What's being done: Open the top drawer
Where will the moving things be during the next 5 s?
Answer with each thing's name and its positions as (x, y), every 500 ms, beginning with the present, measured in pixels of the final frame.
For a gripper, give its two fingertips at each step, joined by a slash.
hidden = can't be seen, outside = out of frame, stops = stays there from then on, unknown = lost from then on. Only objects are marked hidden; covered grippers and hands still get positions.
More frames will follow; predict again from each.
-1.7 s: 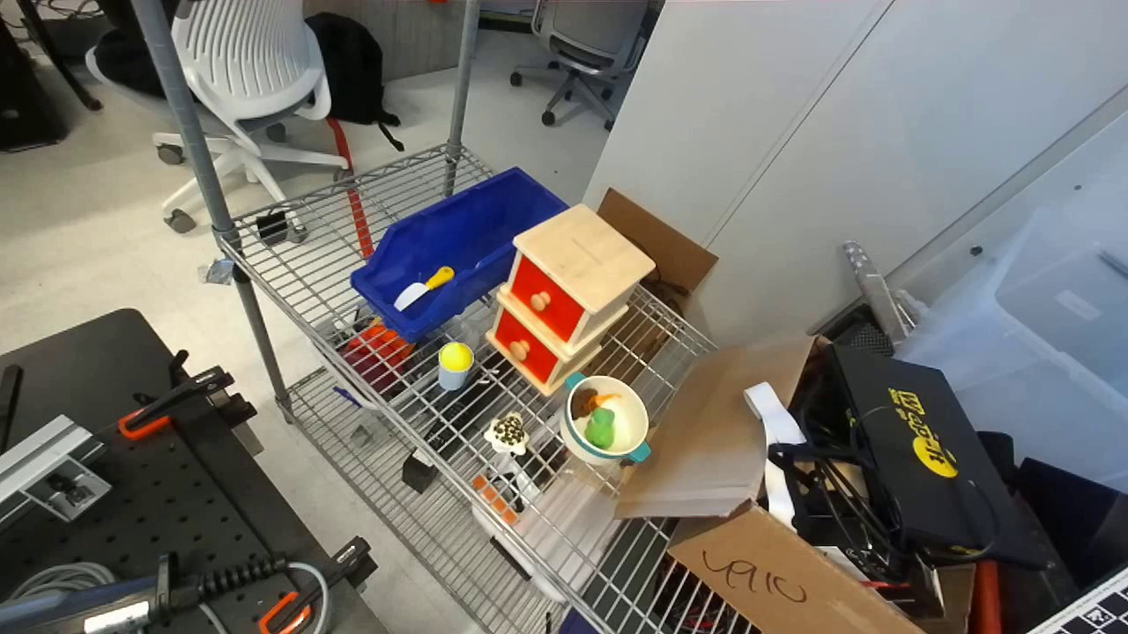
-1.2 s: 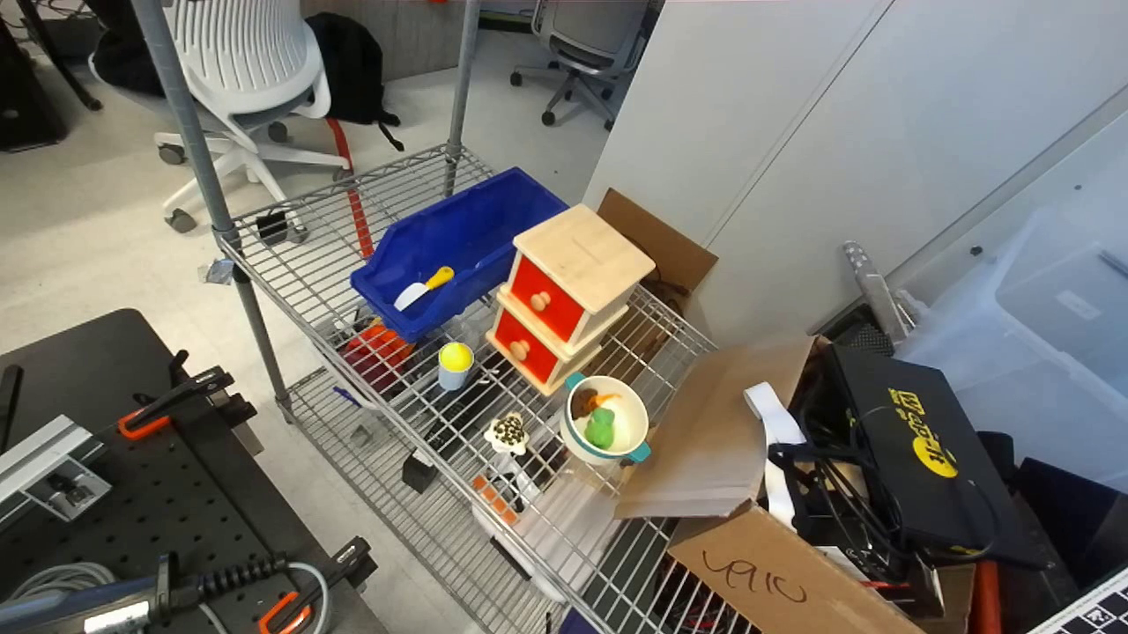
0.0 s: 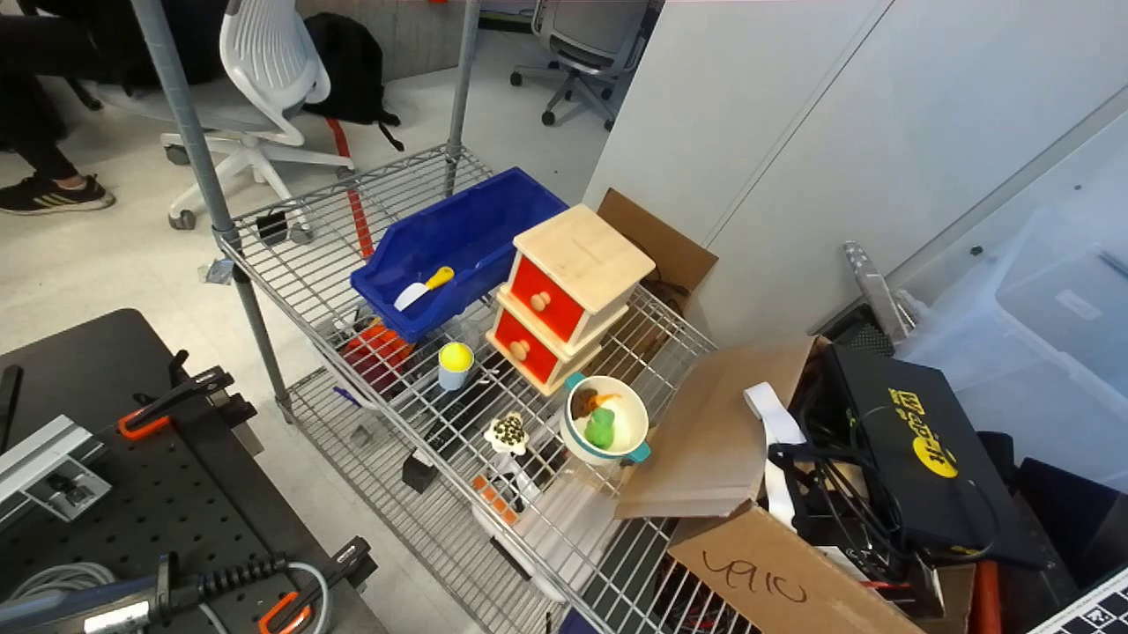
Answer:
gripper: outside outside (231, 43)/outside (234, 141)/(165, 82) (210, 206)/(126, 143) (207, 254)/(117, 184) (299, 332)/(215, 239) (306, 333)/(229, 230) (276, 263)/(192, 172) (268, 252)/(182, 164) (268, 252)/(182, 164)

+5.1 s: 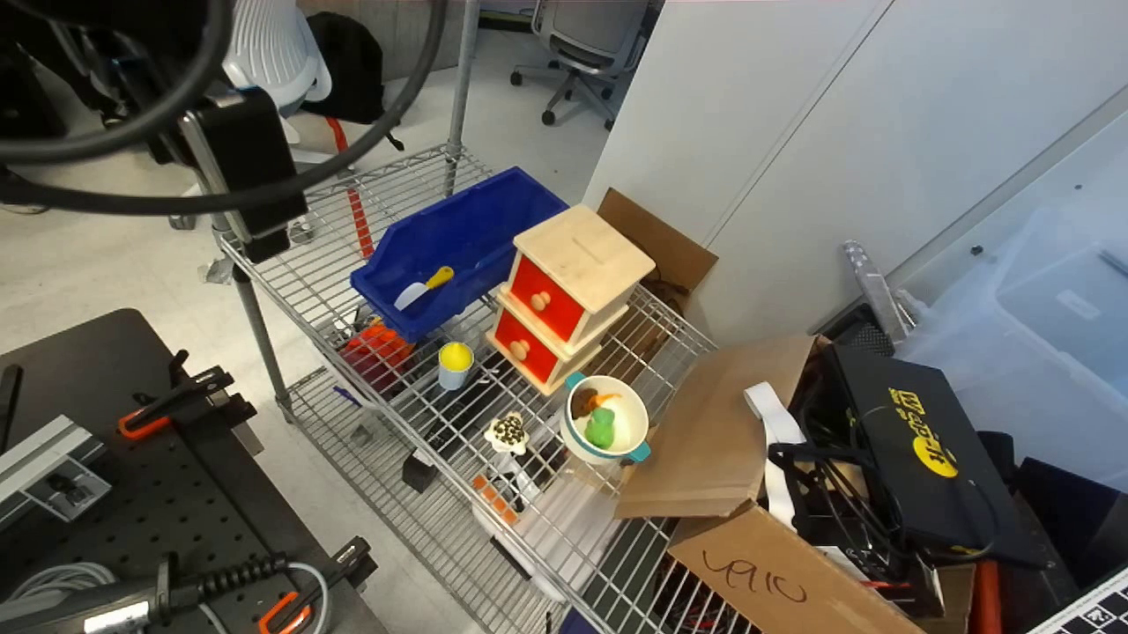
gripper: (268, 252)/(182, 164) (268, 252)/(182, 164) (268, 252)/(182, 164) (268, 252)/(182, 164) (270, 255)/(184, 167) (336, 308)/(264, 225) (388, 340)/(329, 268) (406, 376)/(353, 309) (429, 393)/(380, 330) (440, 359)/(386, 297) (438, 363)/(384, 301)

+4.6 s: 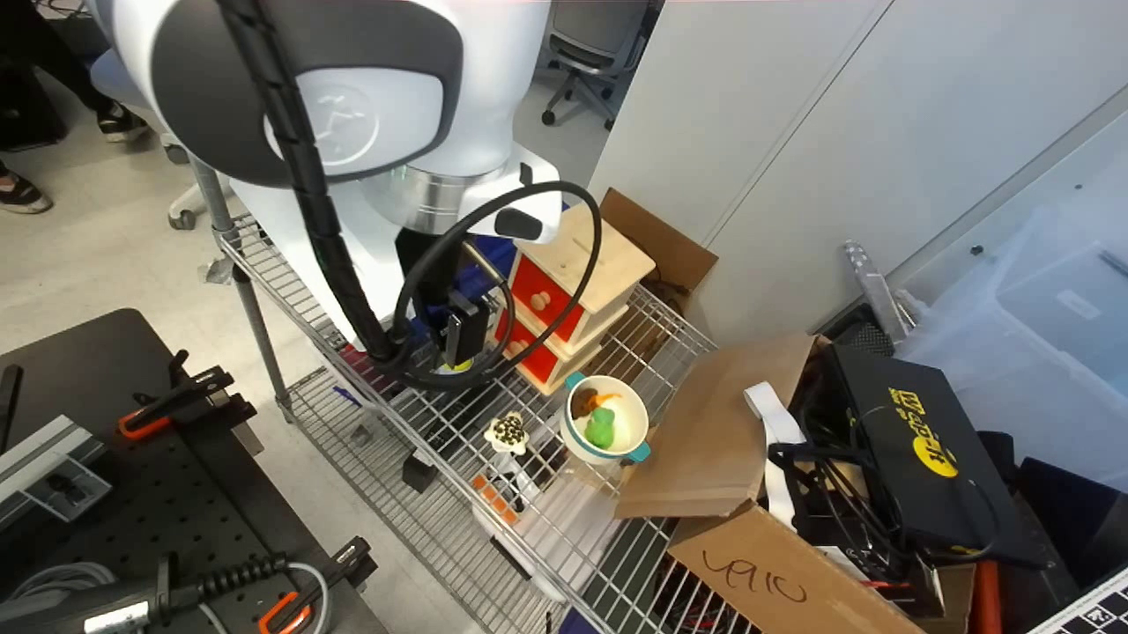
white office chair: (234, 102) (234, 102) (234, 102) (234, 102) (234, 102) (234, 102) (234, 102) (234, 102) (224, 96) (211, 88) (207, 86)
gripper: (439, 361)/(385, 299) (438, 367)/(386, 305) (471, 400)/(427, 343) (471, 399)/(431, 342) (467, 392)/(423, 339) (472, 385)/(424, 335) (466, 382)/(418, 330) stops

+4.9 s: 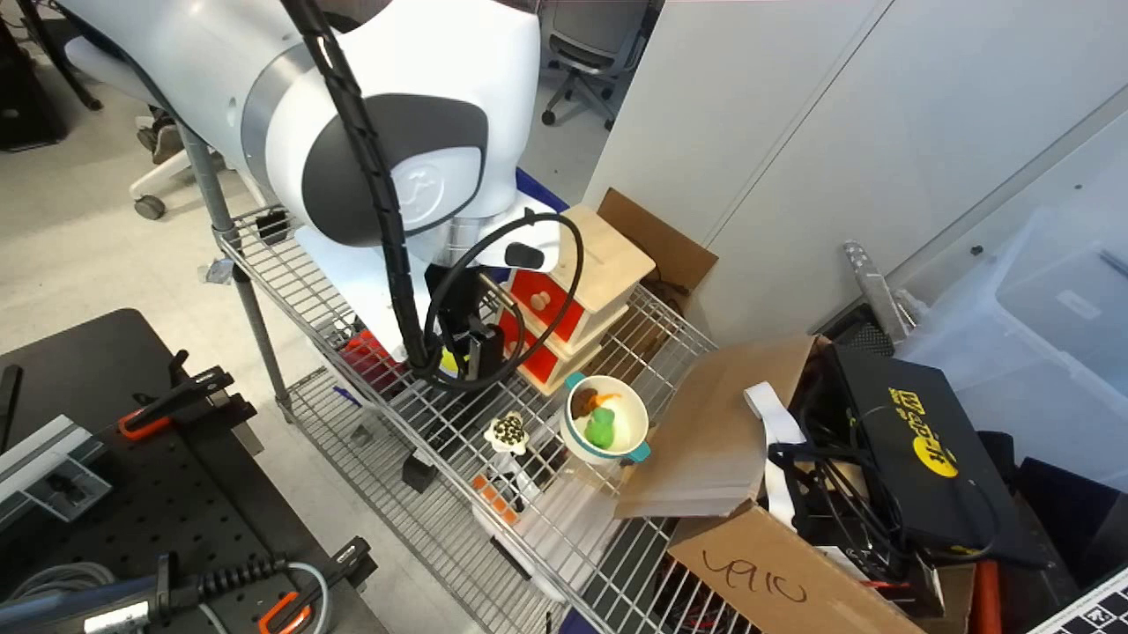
white office chair: (208, 86) (198, 83) (197, 81) (193, 75) (180, 60) stops
gripper: (464, 386)/(416, 334) (468, 394)/(420, 345) (502, 367)/(448, 327) (513, 343)/(454, 312) (520, 337)/(461, 309) (542, 346)/(481, 322) (536, 341)/(475, 321) (526, 331)/(466, 310) (548, 321)/(487, 301) stops

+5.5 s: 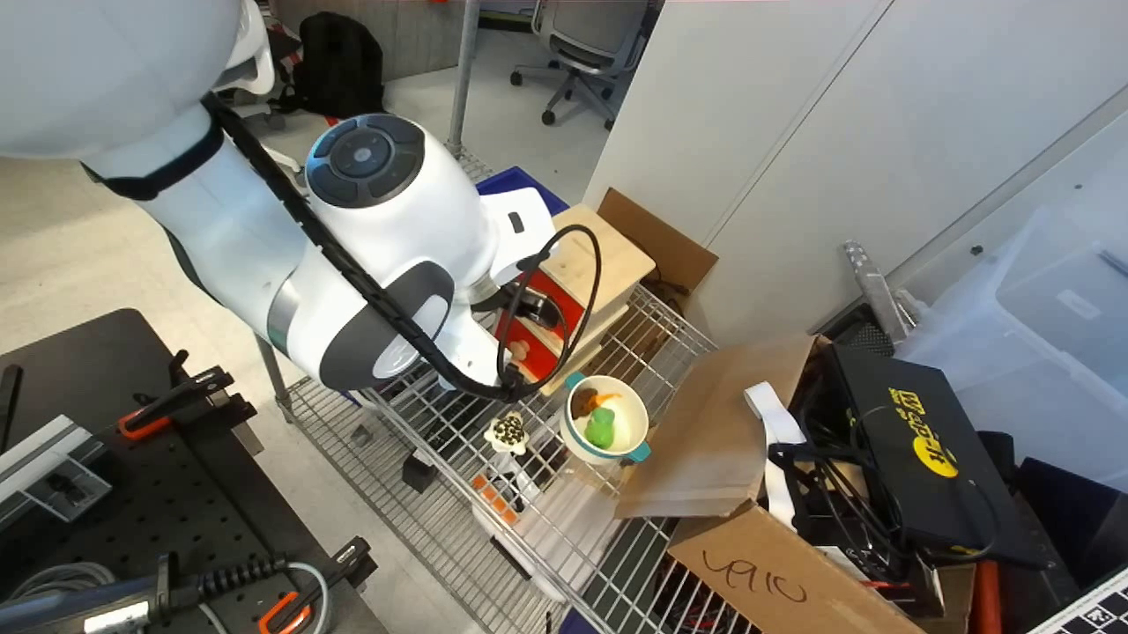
gripper: (539, 317)/(480, 295) (536, 316)/(479, 289) (552, 332)/(496, 300) (546, 333)/(495, 295) (549, 336)/(500, 296) (548, 334)/(498, 294) (549, 329)/(500, 290) (554, 325)/(504, 286) (556, 325)/(506, 286) stops

